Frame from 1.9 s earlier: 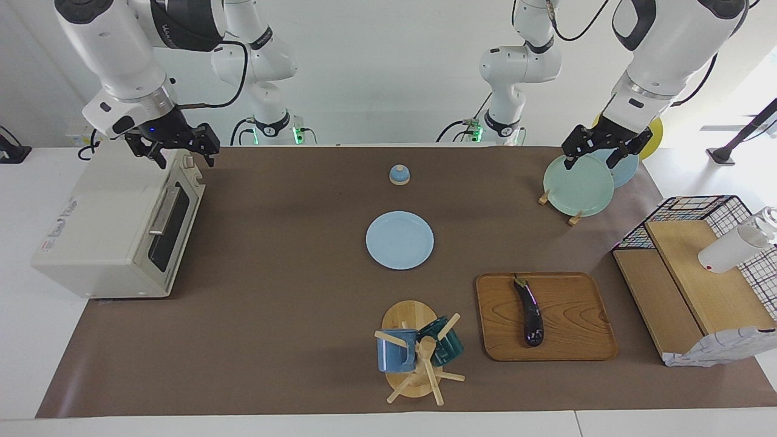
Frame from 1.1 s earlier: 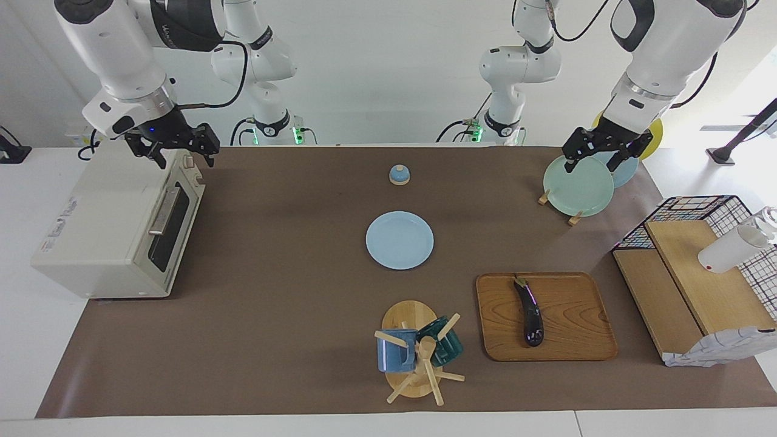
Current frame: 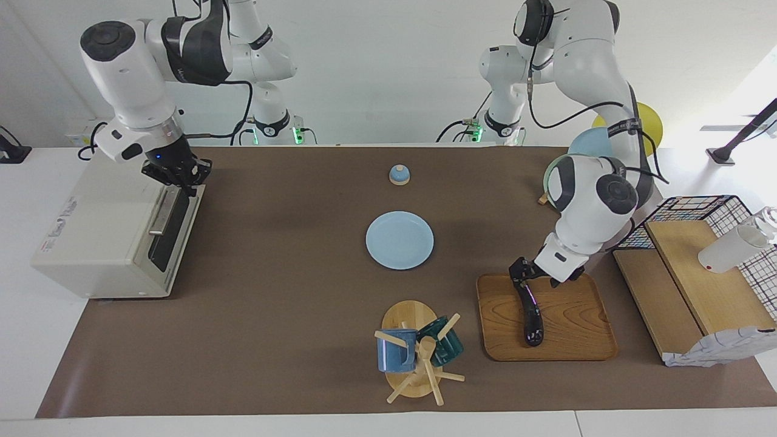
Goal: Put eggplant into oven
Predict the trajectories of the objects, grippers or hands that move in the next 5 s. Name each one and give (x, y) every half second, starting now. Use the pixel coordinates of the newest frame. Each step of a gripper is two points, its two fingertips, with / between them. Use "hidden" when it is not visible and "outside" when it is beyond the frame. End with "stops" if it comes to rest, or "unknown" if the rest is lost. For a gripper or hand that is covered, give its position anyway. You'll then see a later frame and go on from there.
dark purple eggplant: (532, 314) (532, 314) (532, 314) (528, 292) (523, 270) (496, 251) (440, 237) (405, 231) stops
oven door with glass window: (172, 227) (172, 227) (172, 227) (182, 233) (192, 238) (201, 242) (207, 244) stops
robot's left gripper: (519, 286)/(554, 286) (515, 307)/(550, 309) (512, 309)/(547, 313) (517, 311)/(540, 313) (525, 292)/(538, 294) (473, 225)/(486, 225) (406, 215)/(418, 215) (396, 232)/(407, 232) (393, 233)/(404, 232) (409, 228)/(440, 227) (507, 205)/(542, 206)
robot's right gripper: (188, 194)/(193, 194) (169, 198)/(170, 198) (166, 205)/(166, 205) (181, 208)/(181, 208) (212, 219)/(212, 219) (237, 239)/(238, 239) (246, 247)/(246, 247) (262, 250)/(262, 250) (283, 248)/(301, 247) (273, 245)/(306, 243) (298, 240)/(333, 235)

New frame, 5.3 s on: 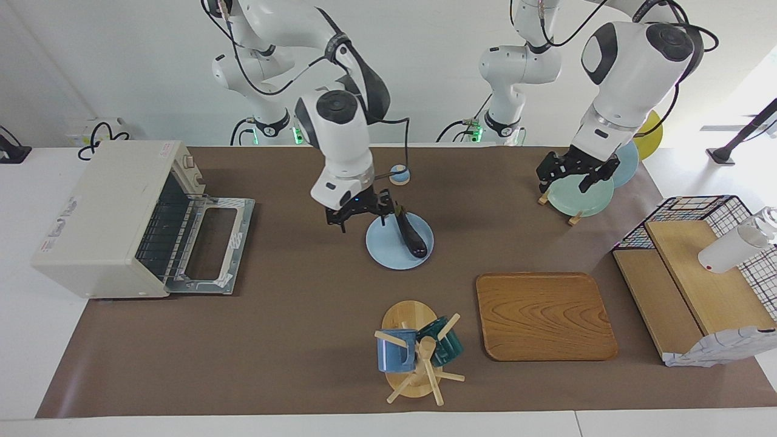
dark purple eggplant: (410, 233) (407, 235) (407, 234) (408, 234) (404, 233) (357, 231) (250, 228) (194, 231) (173, 236) (176, 234) (183, 229)
light blue plate: (399, 240) (399, 240) (399, 240) (400, 240) (395, 241) (347, 237) (245, 224) (196, 221) (174, 225) stops
robot's left gripper: (545, 191)/(582, 190) (558, 162)/(598, 161) (566, 165)/(607, 164) stops
robot's right gripper: (345, 231)/(381, 225) (412, 234)/(445, 229) (427, 235)/(454, 230) (429, 239)/(440, 237) (429, 238)/(430, 238) (381, 231)/(382, 230) (278, 220)/(279, 220) (234, 215)/(235, 215) (205, 220)/(206, 220) (199, 221)/(201, 221) (198, 223)/(217, 221)

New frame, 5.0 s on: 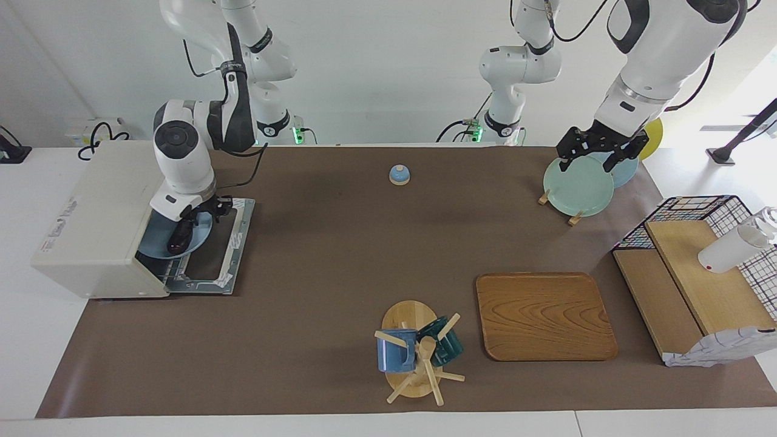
dark purple eggplant: (183, 229) (183, 228) (183, 228) (183, 228) (177, 226) (167, 227) hidden hidden hidden hidden hidden
light blue plate: (174, 227) (172, 228) (172, 228) (172, 228) (168, 226) (156, 227) (148, 227) stops
oven door with glass window: (211, 245) (211, 245) (211, 245) (211, 245) (207, 243) (187, 235) (174, 229) stops
robot's right gripper: (197, 223)/(216, 221) (231, 230)/(235, 229) (248, 249)/(249, 249) (248, 250)/(248, 250) (244, 243)/(244, 243) (209, 224)/(210, 224) (171, 212)/(171, 212) (169, 193)/(172, 192) (174, 196)/(202, 191) (172, 182)/(215, 176) (162, 180)/(205, 176)

